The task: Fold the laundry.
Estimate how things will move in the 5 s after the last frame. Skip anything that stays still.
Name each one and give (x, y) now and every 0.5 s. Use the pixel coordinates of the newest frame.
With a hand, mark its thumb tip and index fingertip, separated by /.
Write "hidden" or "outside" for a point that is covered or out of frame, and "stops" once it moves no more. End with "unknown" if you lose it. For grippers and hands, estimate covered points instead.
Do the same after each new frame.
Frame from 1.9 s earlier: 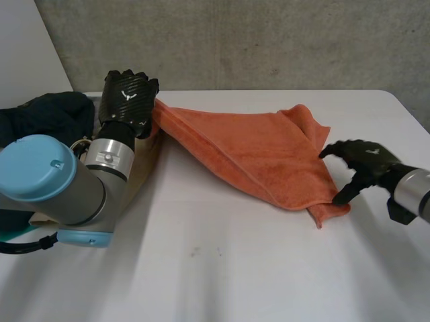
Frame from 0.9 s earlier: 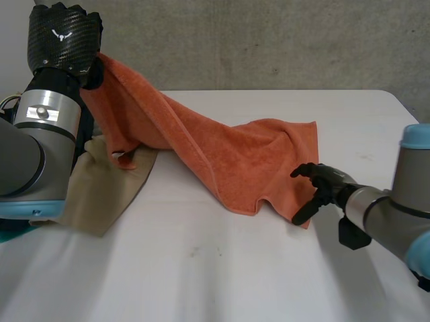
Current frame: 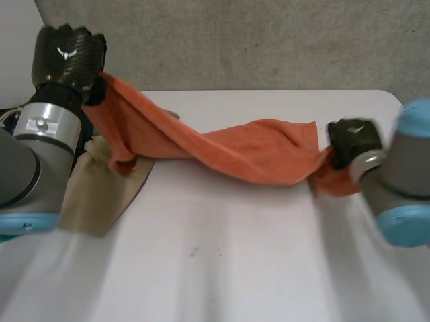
orange towel: (218, 144) (250, 151) (263, 151) (250, 140) (257, 158) (269, 182) (269, 183) (269, 184) (266, 187) (262, 190) (258, 194)
left black robot hand: (98, 84)/(101, 72) (120, 100)/(124, 89) (135, 118)/(140, 107) (141, 138)/(147, 127) (141, 149)/(146, 139) (140, 157)/(144, 148) (141, 159)/(150, 130) (143, 162)/(156, 112) (154, 166)/(170, 106) (172, 171)/(190, 107) (190, 177)/(210, 108)
right black robot hand: (333, 161)/(331, 148) (374, 136)/(368, 124) (388, 125)/(380, 114) (364, 137)/(357, 126) (364, 142)/(357, 132) (370, 144)/(363, 135) (394, 158)/(387, 149) (419, 172)/(412, 162) (409, 188)/(400, 171) (376, 205)/(364, 177) (344, 223)/(327, 183)

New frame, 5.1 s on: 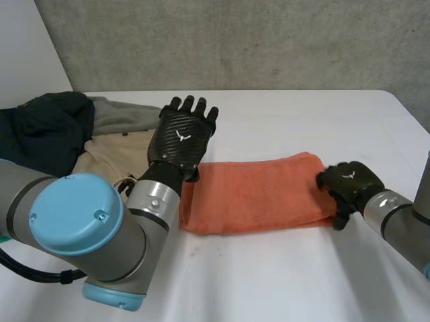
orange towel: (257, 195) (229, 191) (220, 197) (220, 197) (220, 197) (216, 195) (309, 158) (383, 137) (405, 139) stops
left black robot hand: (193, 178)/(214, 109) (163, 164)/(176, 92) (179, 160)/(190, 85) (193, 229)/(198, 172) (208, 172)/(246, 96) (208, 182)/(248, 108) (209, 184)/(248, 111) (209, 191)/(247, 120) (204, 187)/(239, 117) (167, 144)/(190, 72) (110, 175)/(126, 129)
right black robot hand: (337, 226)/(320, 184) (221, 225)/(194, 196) (239, 195)/(217, 134) (249, 220)/(238, 172) (279, 225)/(267, 170) (245, 218)/(243, 183) (334, 156)/(337, 138) (408, 130)/(413, 117) outside (417, 104)/(398, 54) (315, 153)/(286, 99)

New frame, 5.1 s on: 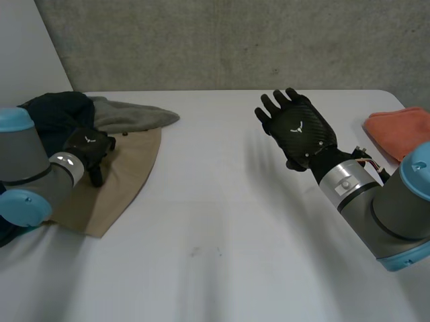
tan shorts: (102, 180) (104, 124) (129, 168) (127, 169) (199, 184) (245, 199) (238, 203) (234, 195) (243, 184) (256, 189) (268, 193)
dark navy garment: (37, 156) (34, 156) (37, 158) (37, 160) (69, 172) (91, 181) (91, 181) (81, 176) (62, 174) (57, 179) (57, 181)
gray towel: (118, 117) (114, 111) (122, 117) (122, 117) (156, 125) (184, 133) (188, 135) (183, 136) (177, 138) (173, 136) (161, 134)
green towel: (54, 188) (54, 188) (54, 188) (54, 188) (84, 204) (105, 215) (106, 215) (107, 213) (107, 209) (109, 208) (113, 206)
left black robot hand: (98, 184)/(113, 145) (94, 57)/(101, 46) (227, 95)/(245, 29) (145, 142)/(158, 104) (217, 164)/(228, 143) (221, 160)/(235, 113) (159, 170)/(173, 119) (110, 160)/(119, 134) (105, 140)/(115, 109) (155, 166)/(170, 112) (157, 175)/(172, 129)
right black robot hand: (290, 166)/(258, 111) (305, 166)/(276, 110) (331, 159)/(308, 102) (328, 168)/(304, 112) (334, 164)/(312, 108) (330, 174)/(307, 116) (287, 198)/(265, 151) (273, 185)/(259, 157) (318, 146)/(308, 130) (336, 151)/(327, 135) (347, 156)/(337, 140)

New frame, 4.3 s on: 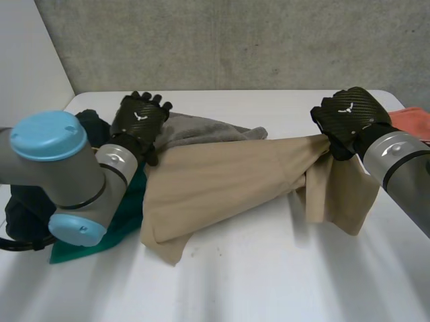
tan shorts: (252, 188) (263, 192) (274, 196) (286, 200) (286, 202) (286, 203) (287, 205) (287, 205) (288, 204) (289, 209) (261, 202)
dark navy garment: (57, 178) (57, 180) (57, 182) (57, 184) (47, 184) (46, 190) stops
gray towel: (178, 138) (166, 135) (153, 132) (141, 129) (138, 127) (138, 131) (138, 131) (118, 114) (122, 120) stops
green towel: (107, 209) (112, 207) (116, 204) (120, 201) (104, 117) (106, 146) (106, 146) (91, 144) (95, 148) stops
left black robot hand: (155, 163)/(169, 105) (156, 171)/(171, 123) (158, 180)/(173, 140) (160, 188)/(175, 157) (59, 80)/(64, 68) (157, 142)/(176, 88) (181, 149)/(193, 129) (83, 91)/(89, 79) (178, 183)/(194, 136) (219, 238)/(238, 190) (213, 173)/(224, 147)
right black robot hand: (332, 149)/(322, 133) (343, 154)/(333, 138) (353, 160)/(343, 143) (364, 165)/(353, 148) (363, 172)/(351, 154) (360, 177)/(349, 159) (360, 188)/(349, 169) (363, 189)/(353, 172) (351, 178)/(340, 158) (347, 182)/(336, 162) (311, 220)/(298, 195)

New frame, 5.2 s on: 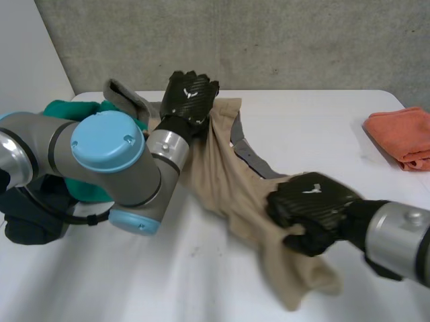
tan shorts: (242, 195) (233, 210) (225, 225) (220, 225) (217, 222) (226, 203) (223, 159) (220, 115) (232, 153) (244, 217) (242, 231)
left black robot hand: (207, 121)/(214, 104) (228, 149)/(237, 132) (250, 178)/(261, 160) (198, 175)/(218, 101) (168, 190)/(180, 134) (163, 162)/(168, 140) (169, 129)/(175, 110) (176, 95)/(182, 79) (183, 178)/(192, 163) (177, 242)/(194, 210) (166, 188)/(185, 146)
right black robot hand: (286, 241)/(272, 213) (276, 206)/(256, 163) (266, 170)/(240, 113) (269, 155)/(261, 138) (281, 166)/(271, 149) (310, 143)/(297, 124) (312, 117)/(301, 100) (315, 92)/(305, 75) (329, 167)/(317, 150) (344, 259)/(324, 241) (346, 268)/(320, 250)

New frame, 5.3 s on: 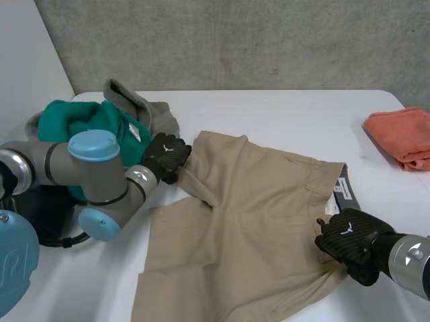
tan shorts: (242, 231) (241, 228) (243, 220) (249, 215) (261, 175) (262, 168) (262, 169) (292, 175) (280, 180) (255, 183) (256, 184)
left black robot hand: (174, 179)/(186, 158) (167, 184)/(175, 168) (169, 234)/(184, 187) (179, 266)/(191, 236) (199, 156)/(208, 139) (193, 120)/(208, 70) (188, 167)/(204, 106) (185, 176)/(202, 112) (203, 167)/(218, 104) (225, 157)/(239, 97) (228, 187)/(239, 133)
right black robot hand: (346, 265)/(321, 246) (343, 258)/(318, 236) (333, 232)/(318, 210) (328, 225)/(316, 203) (329, 164)/(318, 146) (331, 148)/(319, 100) (339, 199)/(327, 158) (388, 179)/(375, 156) (345, 167)/(332, 131) (277, 161)/(263, 105) (281, 187)/(268, 139)

